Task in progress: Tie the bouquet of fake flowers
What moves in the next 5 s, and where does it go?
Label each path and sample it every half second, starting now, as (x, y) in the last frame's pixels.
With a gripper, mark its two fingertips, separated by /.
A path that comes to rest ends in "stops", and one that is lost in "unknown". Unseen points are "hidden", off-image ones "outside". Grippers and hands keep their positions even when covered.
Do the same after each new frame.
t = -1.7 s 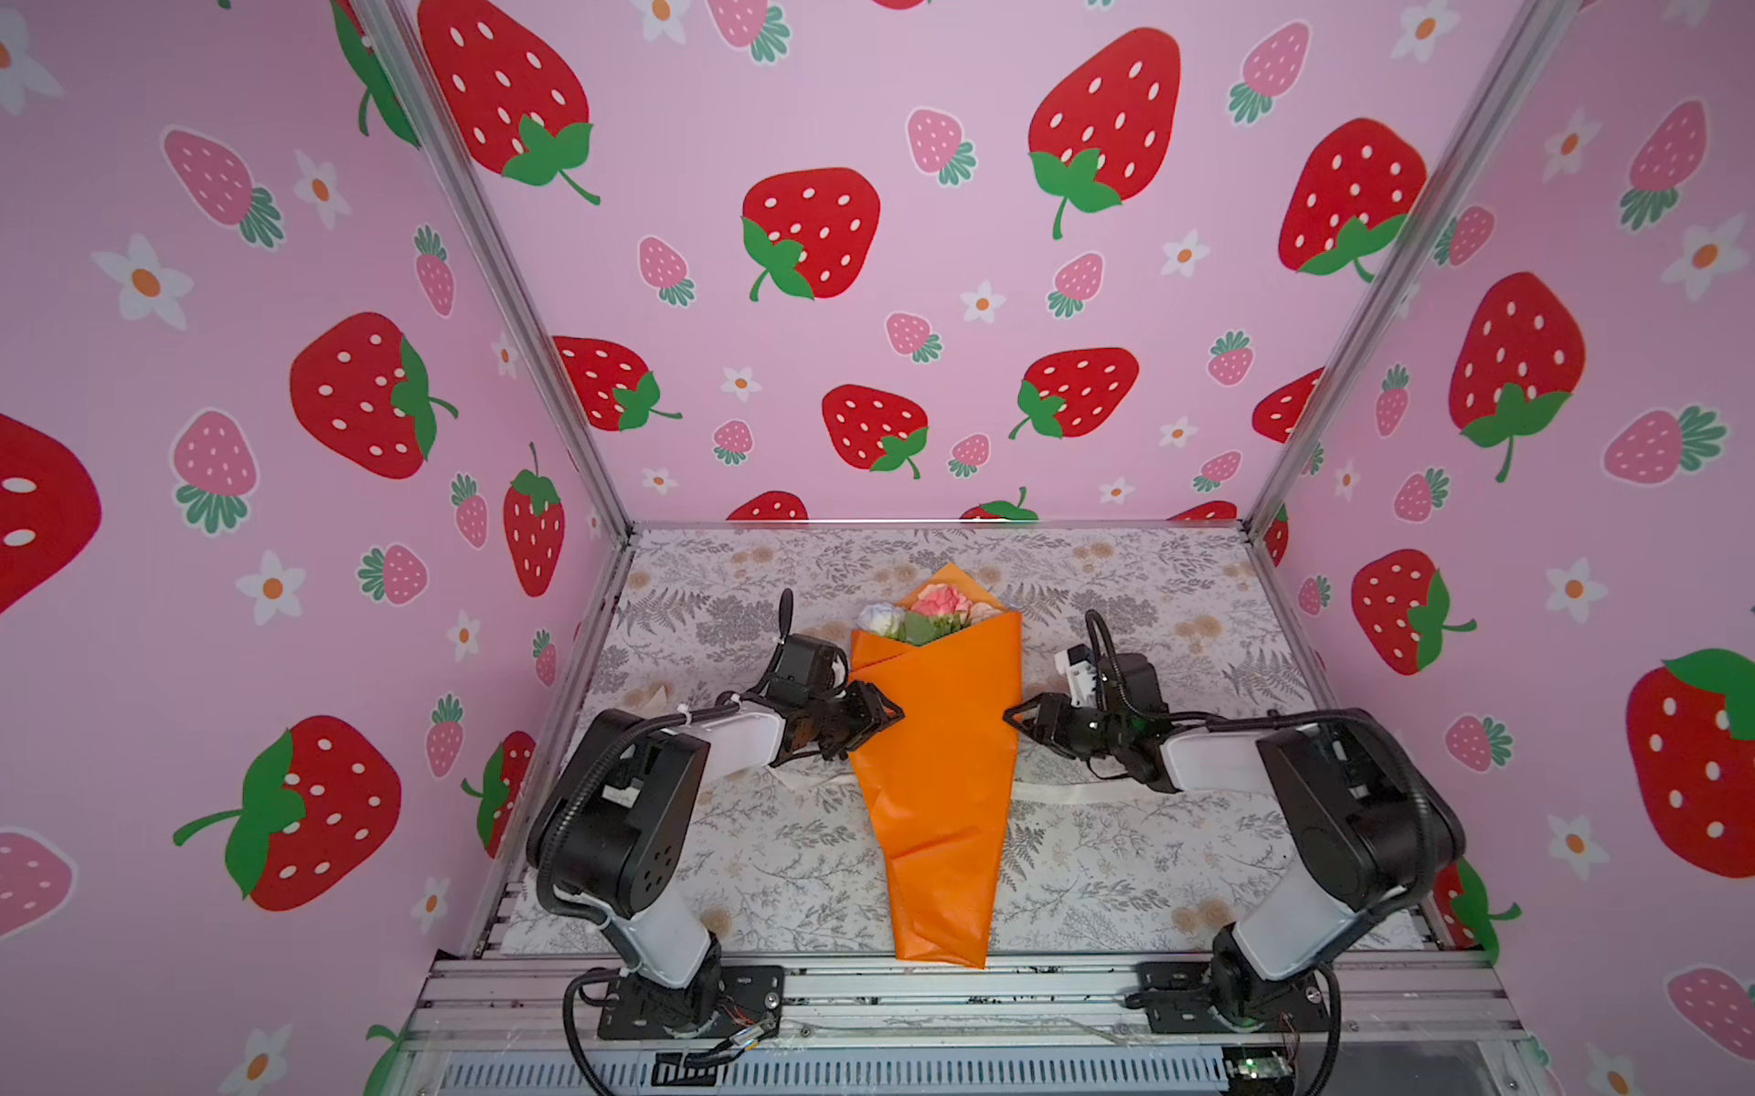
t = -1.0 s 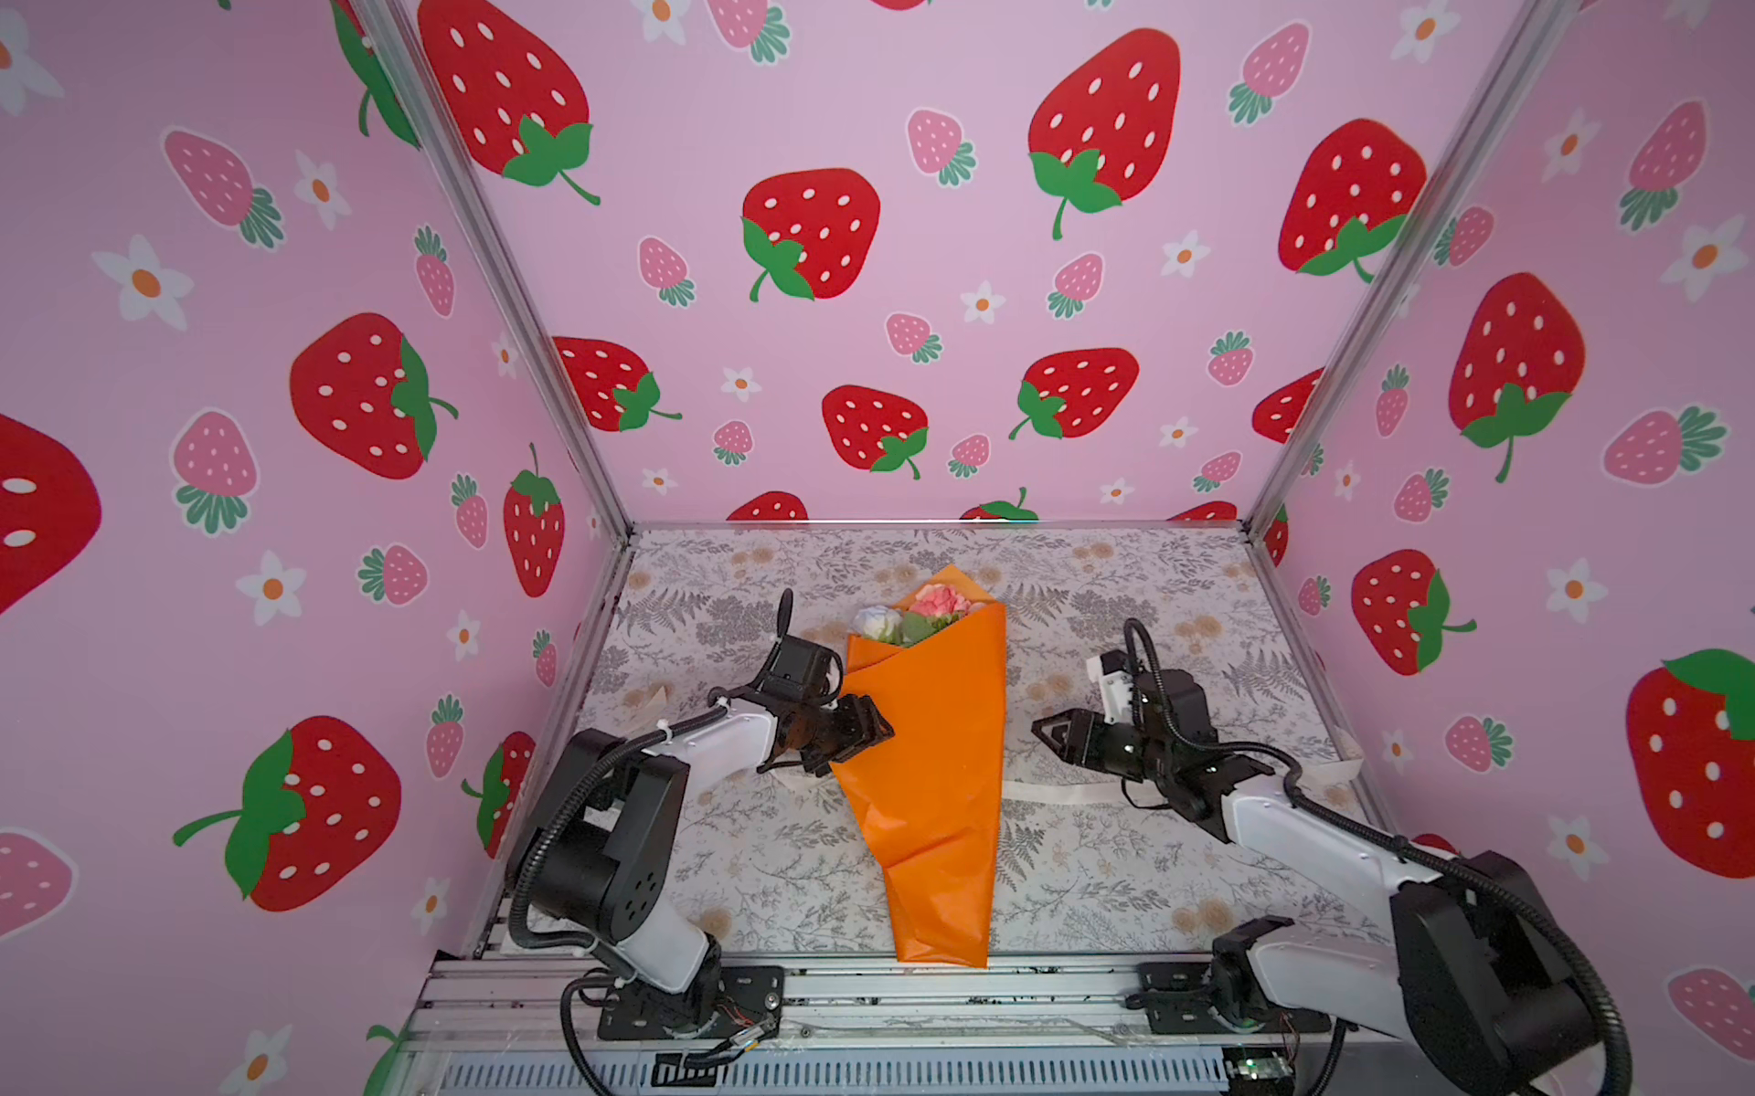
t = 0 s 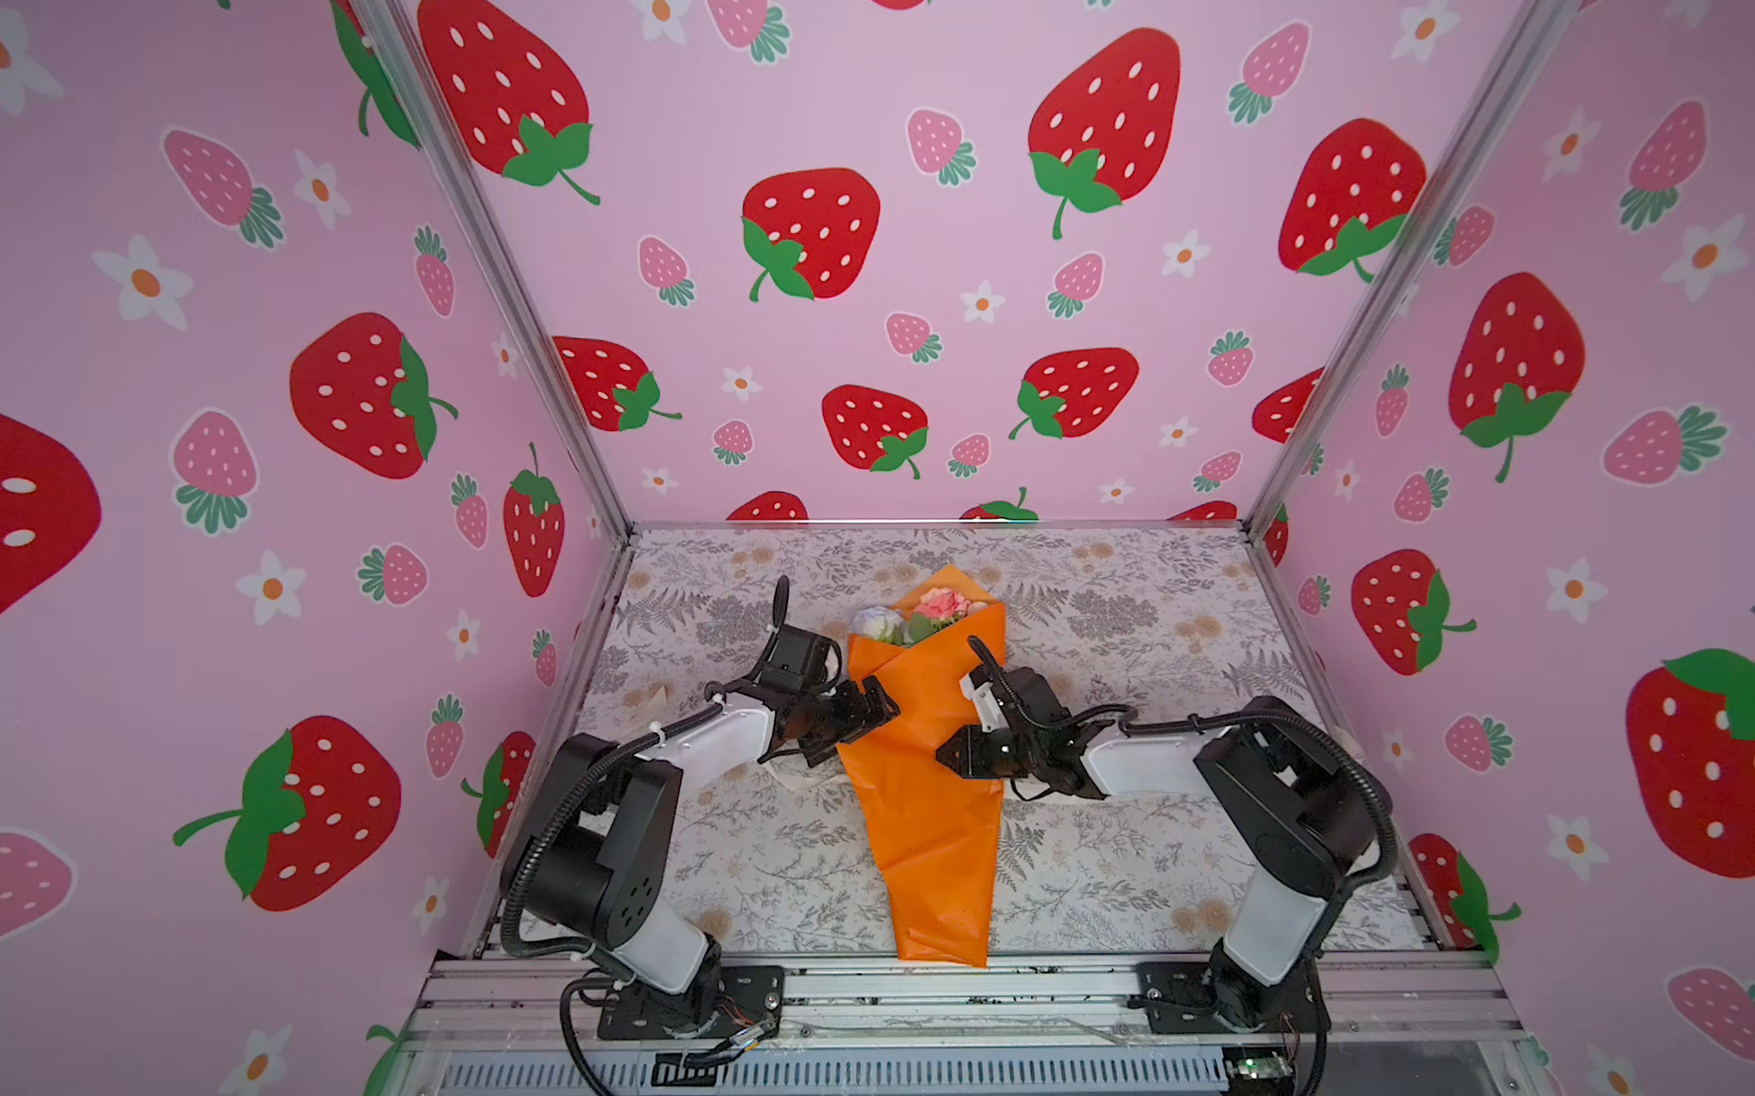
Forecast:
left gripper: (880, 680)/(899, 712) (812, 692)/(828, 719) (743, 704)/(757, 725) (729, 699)/(741, 720) (729, 690)/(739, 713) (732, 684)/(739, 706) (742, 693)/(745, 704) (748, 683)/(751, 709) (756, 675)/(757, 699) (765, 678)/(765, 695) (773, 682)/(773, 690)
right gripper: (935, 751)/(938, 762) (1002, 727)/(1008, 744) (1070, 703)/(1077, 727) (1130, 715)/(1136, 736) (1188, 735)/(1192, 752) (1234, 750)/(1236, 764) (1234, 746)/(1234, 759) (1229, 743)/(1231, 759) (1231, 743)/(1234, 759) (1237, 748)/(1246, 771) (1242, 753)/(1259, 784)

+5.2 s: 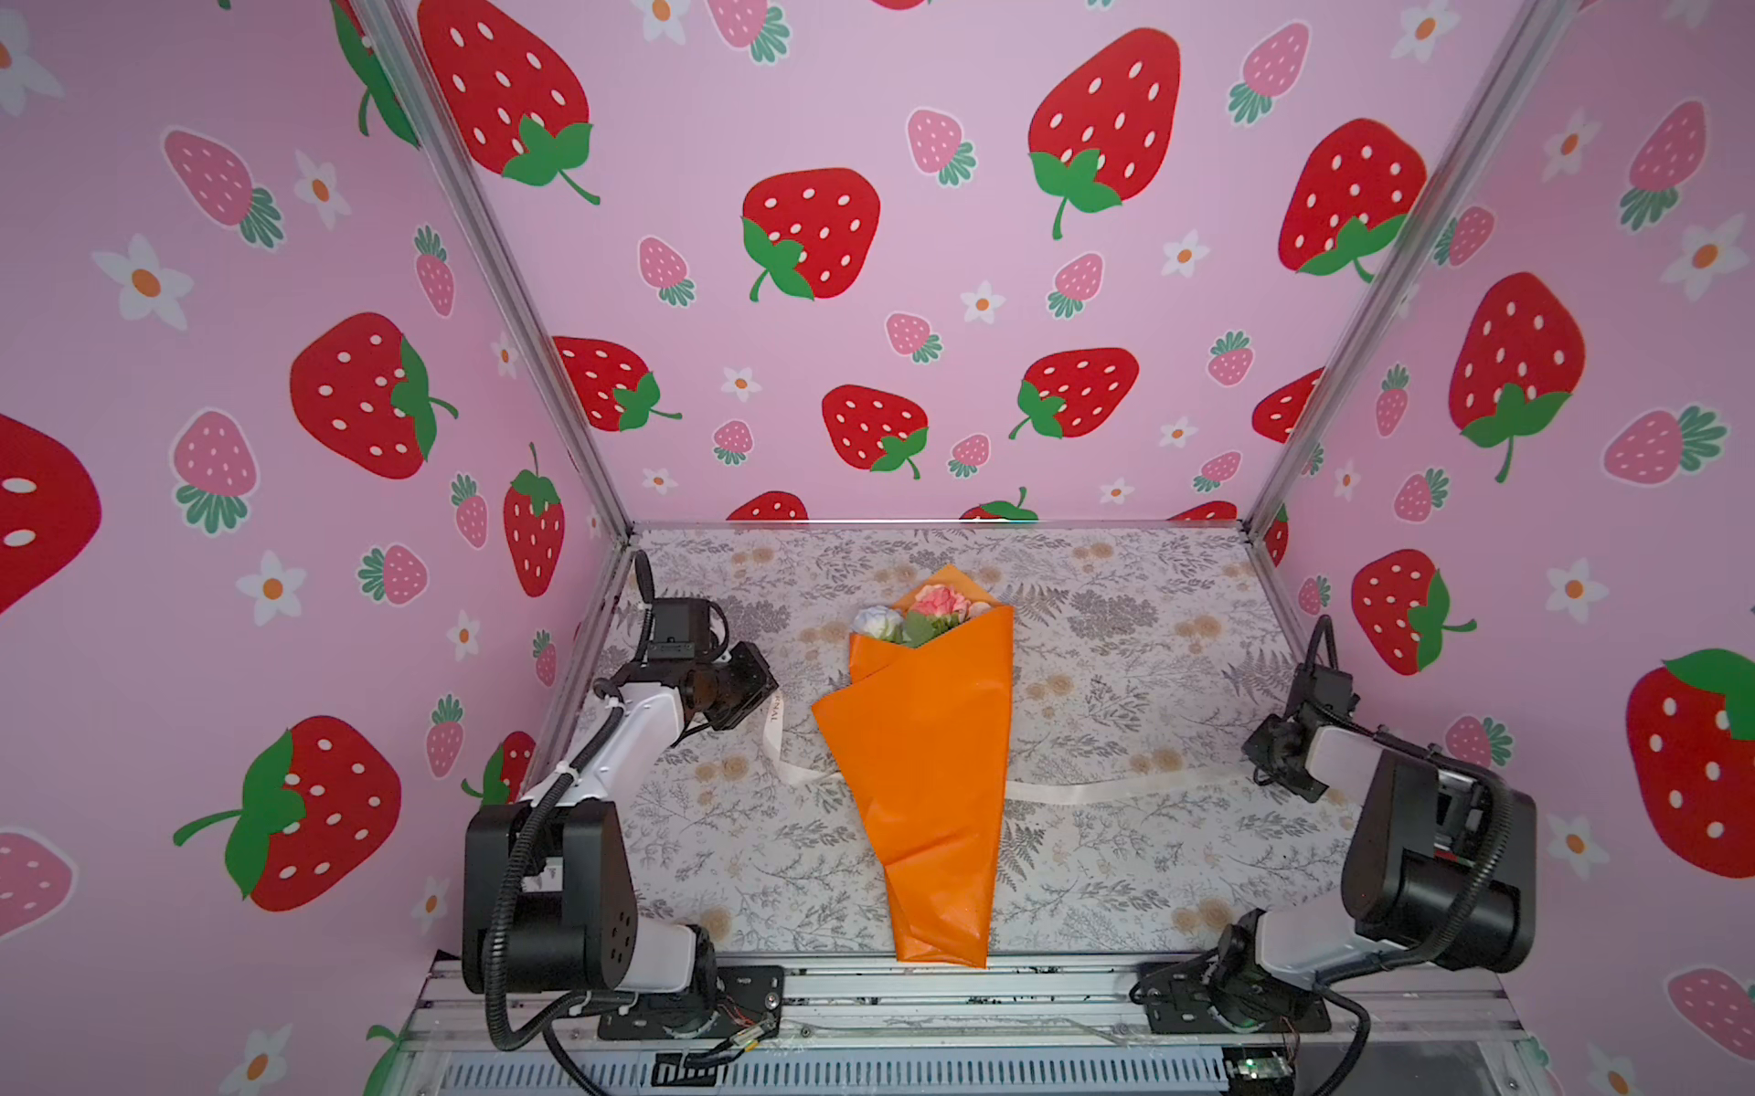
pale pink ribbon: (1020, 792) (1020, 795) (1017, 775) (1026, 751) (1026, 762) (965, 718) (923, 738) (883, 756) stops
left gripper: (776, 682)/(776, 690) (779, 685)/(779, 693) (782, 677)/(782, 685) (795, 699)/(795, 707) (806, 699)/(806, 707) (812, 701)/(812, 710) (799, 714)/(799, 724) (794, 724)/(794, 735) (900, 689)/(898, 700) (935, 690)/(932, 699) (935, 696)/(932, 704)
right gripper: (1242, 745)/(1256, 781) (1237, 748)/(1253, 781) (1245, 674)/(1248, 682) (1286, 641)/(1289, 649) (1245, 578)/(1240, 616) (919, 600)/(924, 611) (860, 662)/(866, 675) (815, 719)/(820, 733) (952, 687)/(939, 709) (949, 711)/(948, 732) (921, 690)/(935, 723)

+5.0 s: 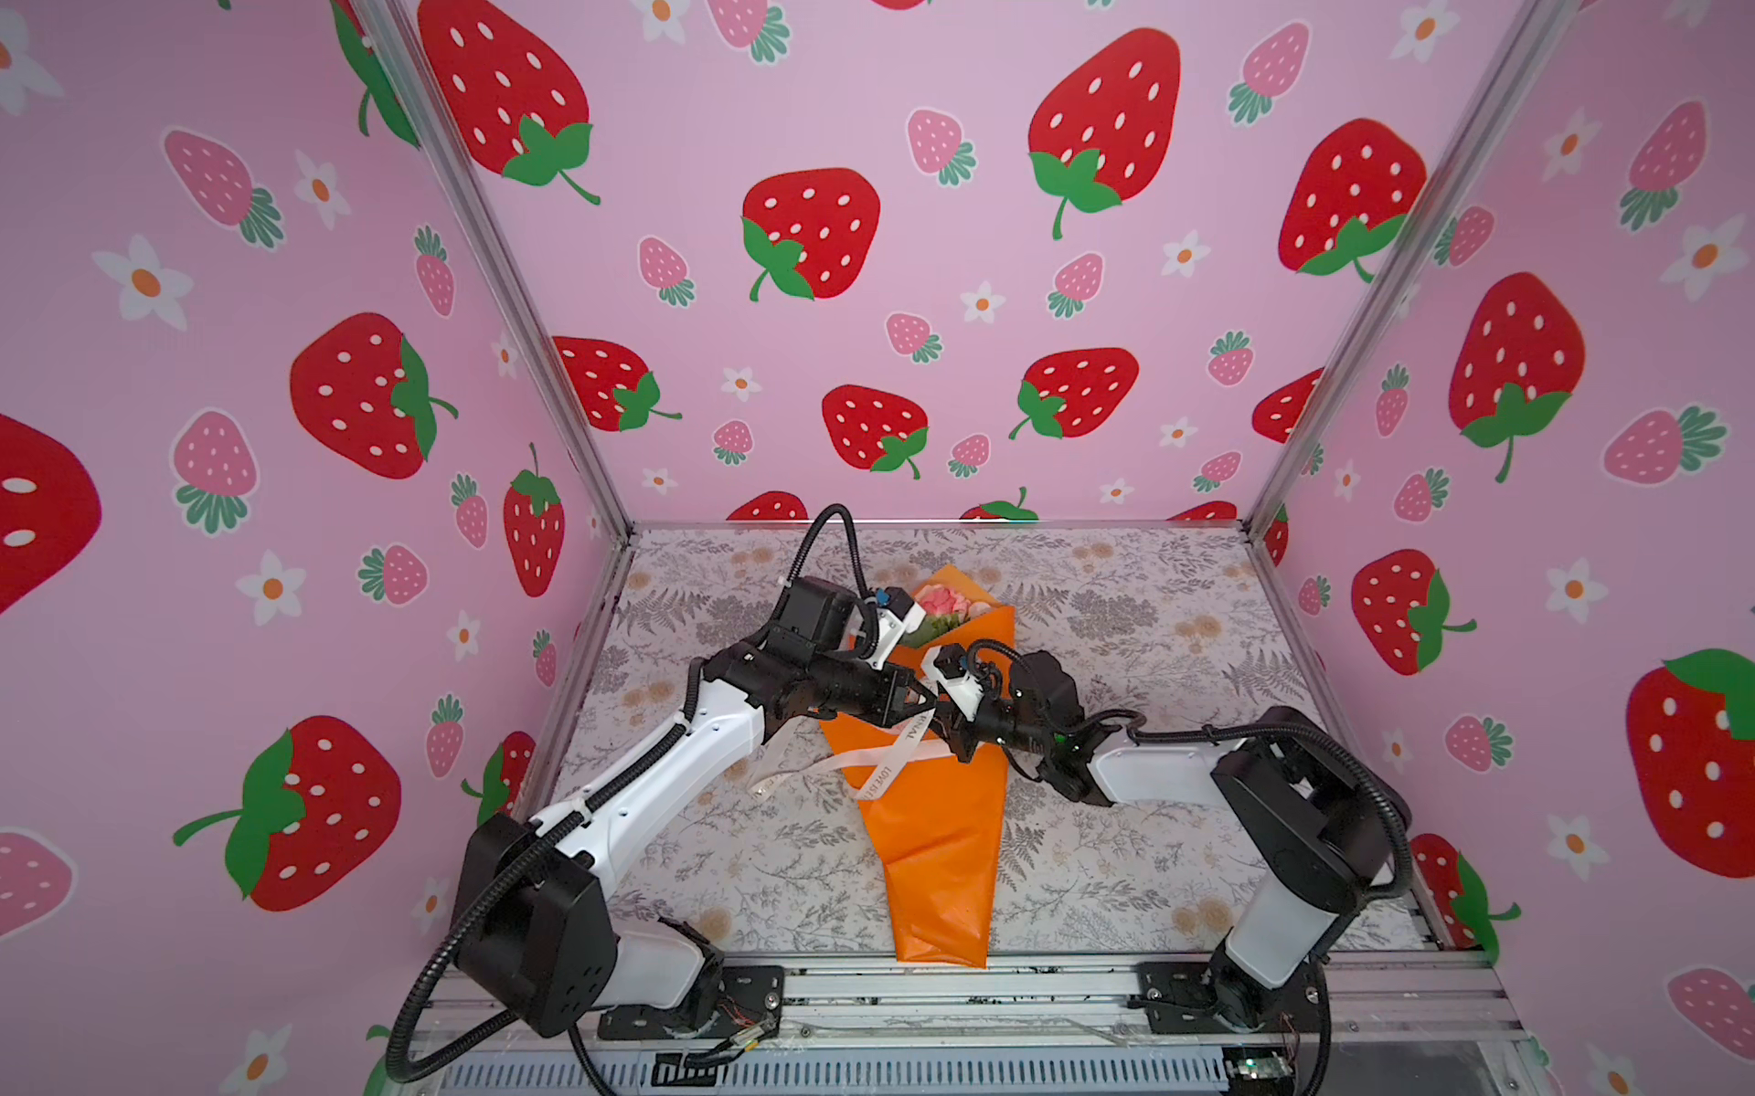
left gripper: (935, 696)/(932, 704) (902, 694)/(893, 706) (920, 721)/(906, 737) (946, 751)/(930, 767) (949, 756)/(930, 773) (949, 753)/(930, 773) (947, 761)/(927, 780) (946, 768)/(924, 787) (943, 773)/(921, 789) (924, 775)/(916, 784) (924, 767)/(916, 775)
right gripper: (921, 690)/(935, 723) (974, 675)/(982, 694) (990, 670)/(996, 682) (990, 671)/(995, 682) (990, 680)/(995, 690) (990, 685)/(995, 696) (990, 685)/(995, 696) (990, 685)/(995, 696) (990, 685)/(995, 696) (979, 704)/(984, 715) (968, 721)/(973, 732)

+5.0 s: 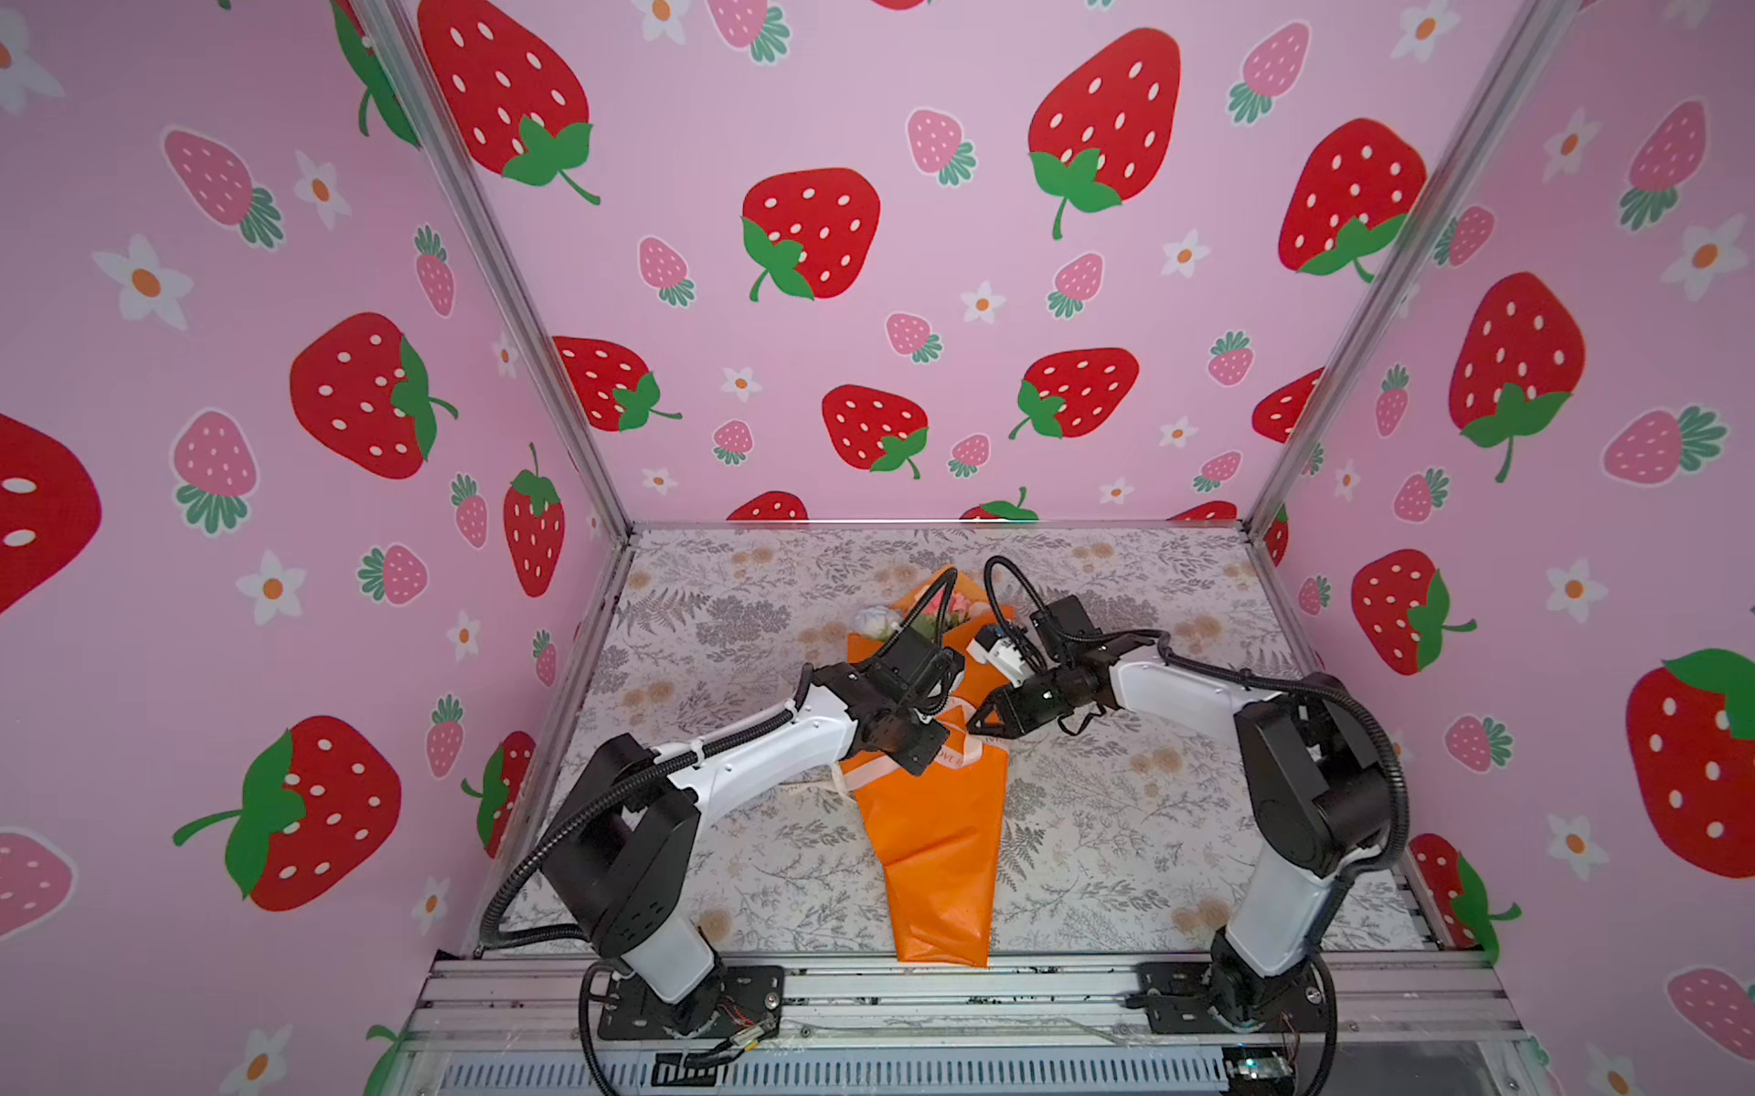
left gripper: (924, 767)/(916, 775) (927, 764)/(919, 773) (931, 763)/(923, 771) (935, 762)/(927, 770) (935, 762)/(927, 770) (907, 757)/(898, 767) (844, 760)/(835, 770) (794, 782)/(784, 790) (756, 793)/(746, 799) (765, 757)/(758, 765) (776, 743)/(771, 751)
right gripper: (968, 721)/(973, 732) (1001, 712)/(1009, 729) (976, 722)/(982, 749) (958, 734)/(961, 769) (970, 757)/(974, 784) (991, 781)/(997, 800) (1009, 802)/(1017, 815) (1023, 799)/(1029, 811) (1047, 785)/(1052, 796) (1111, 724)/(1114, 735) (1141, 685)/(1144, 696)

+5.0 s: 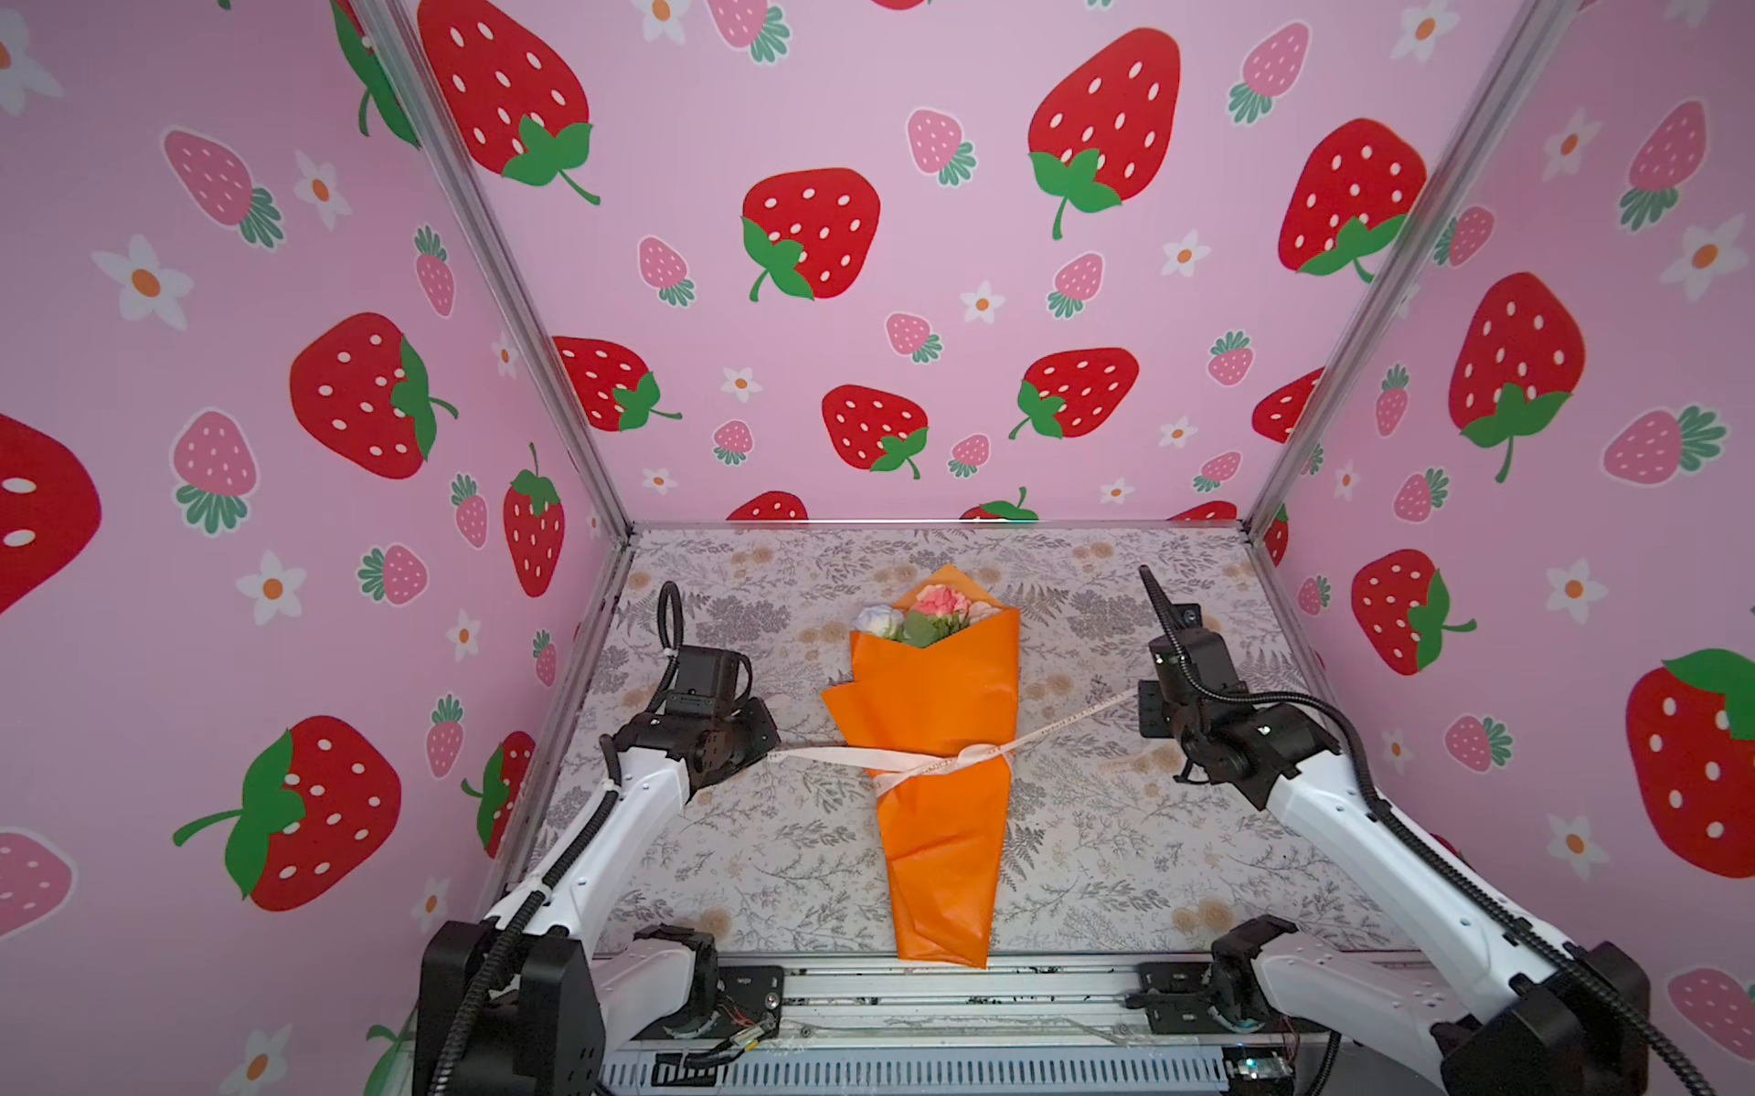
orange-wrapped flower bouquet: (935, 751) (946, 748) (976, 737) (974, 723) stops
pale pink ribbon: (943, 759) (960, 753) (984, 732) (982, 720) (982, 718) (982, 724) (982, 732) stops
left gripper: (776, 743)/(771, 751) (795, 753)/(790, 762) (806, 759)/(801, 767) (756, 768)/(750, 776) (702, 774)/(694, 783) (676, 784)/(667, 792) (658, 795)/(647, 803) (697, 764)/(690, 778) (736, 733)/(734, 752) (806, 728)/(796, 755) (872, 770)/(847, 791)
right gripper: (1141, 685)/(1144, 696) (1146, 652)/(1149, 663) (1174, 619)/(1176, 630) (1222, 619)/(1222, 630) (1266, 637)/(1266, 648) (1281, 650)/(1281, 661) (1289, 660)/(1289, 671) (1258, 654)/(1261, 672) (1228, 648)/(1234, 673) (1177, 666)/(1191, 692) (1134, 702)/(1151, 721)

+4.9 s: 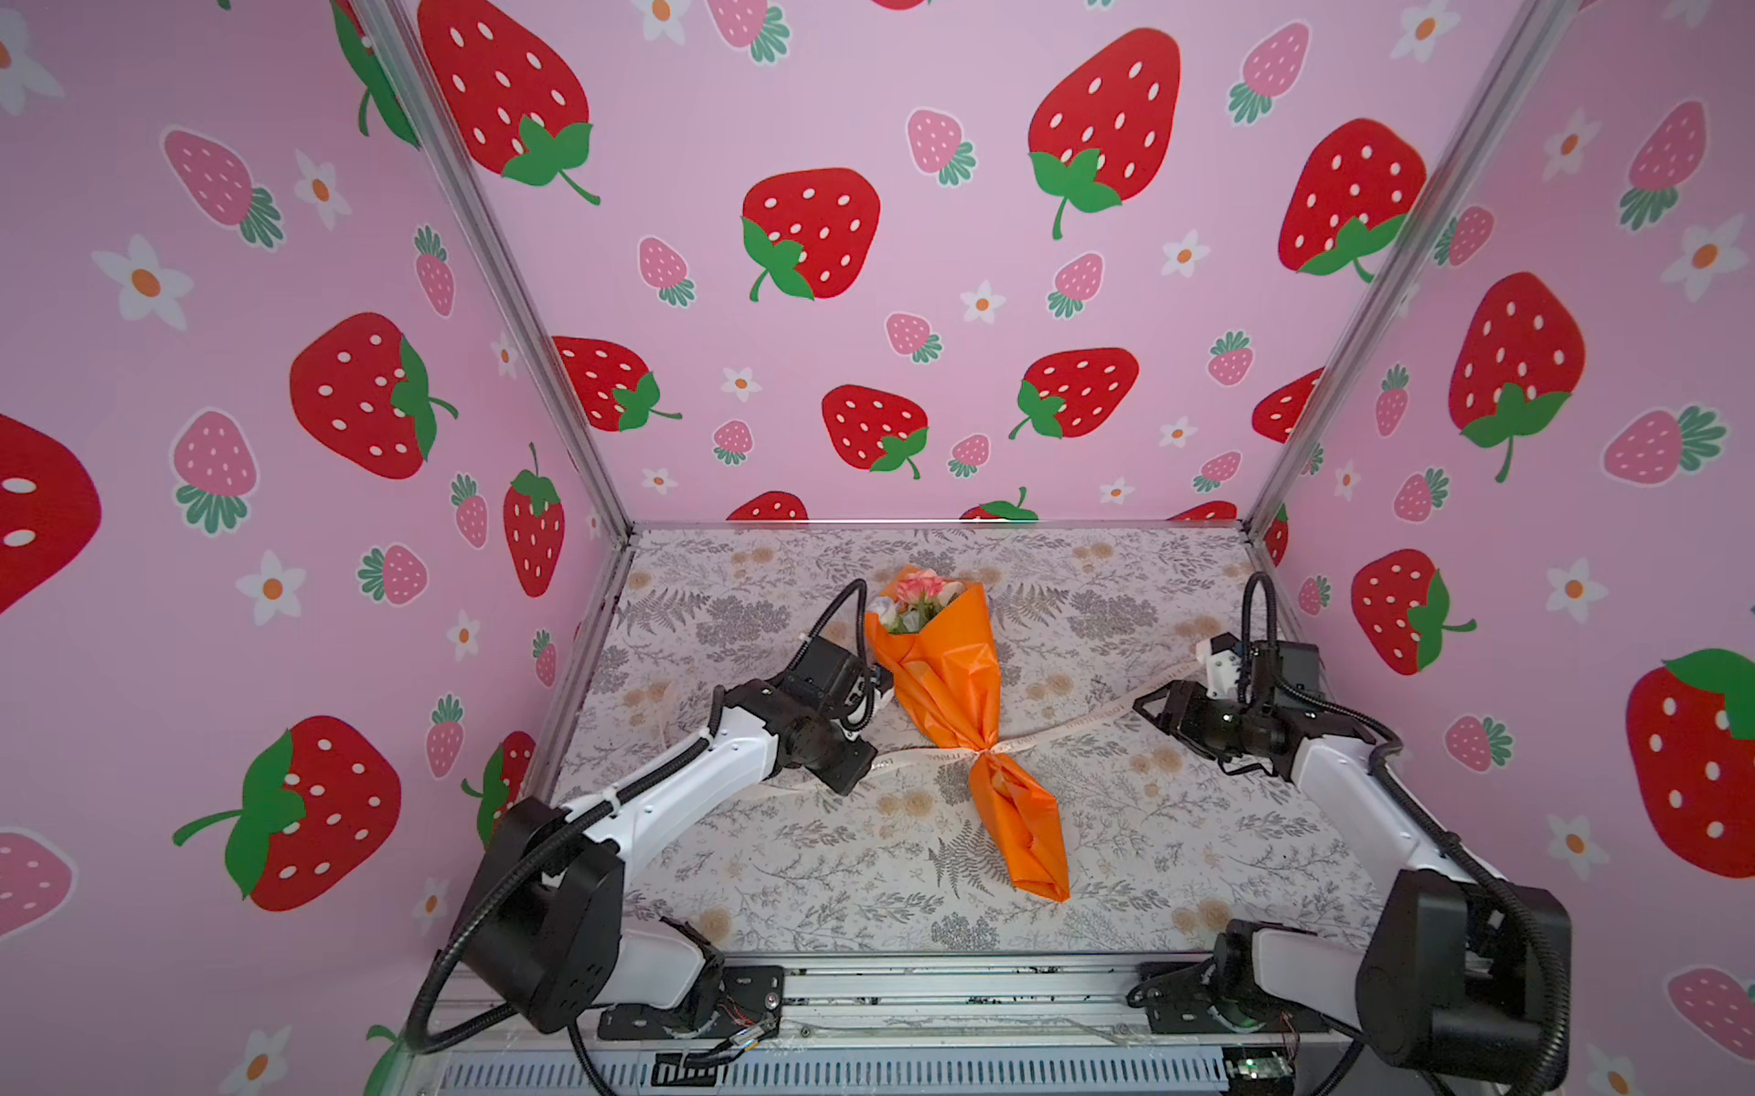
left gripper: (869, 770)/(845, 792) (883, 770)/(856, 789) (889, 766)/(860, 787) (896, 763)/(865, 785) (902, 759)/(869, 784) (918, 757)/(891, 779) (933, 755)/(913, 775) (949, 753)/(935, 770) stops
right gripper: (1135, 701)/(1152, 721) (1130, 704)/(1149, 723) (1130, 707)/(1149, 726) (1130, 710)/(1149, 729) (1130, 712)/(1149, 732) (1081, 713)/(1090, 739) (1033, 714)/(1030, 746) (984, 715)/(971, 753) (974, 715)/(969, 738) stops

